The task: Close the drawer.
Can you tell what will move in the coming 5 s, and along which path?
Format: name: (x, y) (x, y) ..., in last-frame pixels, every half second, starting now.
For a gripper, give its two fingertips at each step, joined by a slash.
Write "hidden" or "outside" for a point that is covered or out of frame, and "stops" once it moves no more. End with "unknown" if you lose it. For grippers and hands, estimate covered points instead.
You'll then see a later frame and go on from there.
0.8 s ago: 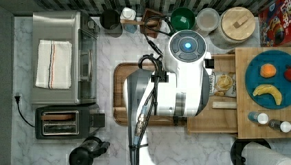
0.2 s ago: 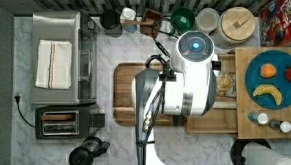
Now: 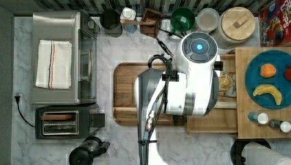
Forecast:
wooden drawer with black handle: (211, 93) (211, 93) (211, 93) (211, 93) (211, 93) (211, 93) (211, 93) (216, 93) (226, 93) (241, 93) (254, 93)
bag of potato chips: (218, 84) (218, 84) (218, 84) (218, 84) (218, 84) (218, 84) (218, 84) (224, 84) (233, 84) (248, 84) hidden
pale wooden block: (226, 105) (226, 105) (226, 105) (226, 105) (226, 105) (226, 105) (226, 105) (231, 105) (240, 105) hidden hidden
gripper: (183, 79)/(178, 74) (179, 84)/(165, 70) (157, 83)/(141, 73) (135, 78)/(129, 77) (144, 88)/(140, 87) (155, 94)/(152, 93) (166, 96)/(162, 96) (178, 86)/(174, 87) (189, 86)/(185, 87) (204, 87)/(201, 88) (222, 86)/(219, 87)

